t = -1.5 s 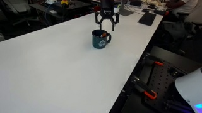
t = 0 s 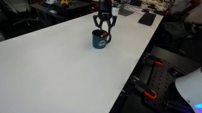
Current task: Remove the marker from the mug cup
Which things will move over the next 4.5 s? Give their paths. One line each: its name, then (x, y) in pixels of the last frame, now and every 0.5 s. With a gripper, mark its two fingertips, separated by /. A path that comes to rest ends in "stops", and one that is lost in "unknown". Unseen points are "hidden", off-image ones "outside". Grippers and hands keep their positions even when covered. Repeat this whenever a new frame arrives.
white marker with orange cap: (101, 38) (100, 37) (100, 37) (96, 25) (90, 17) (83, 16) (79, 25) (79, 33) (80, 38) (80, 40)
dark green mug: (101, 39) (101, 38) (100, 38) (98, 36) stops
gripper: (109, 34)/(101, 34) (106, 35)/(103, 35) (105, 34)/(102, 34) (99, 22)/(97, 22) (94, 11)/(91, 11) (88, 13)/(84, 12) (83, 22)/(80, 22) (85, 31)/(82, 31) (84, 35)/(82, 35) (85, 35)/(80, 35)

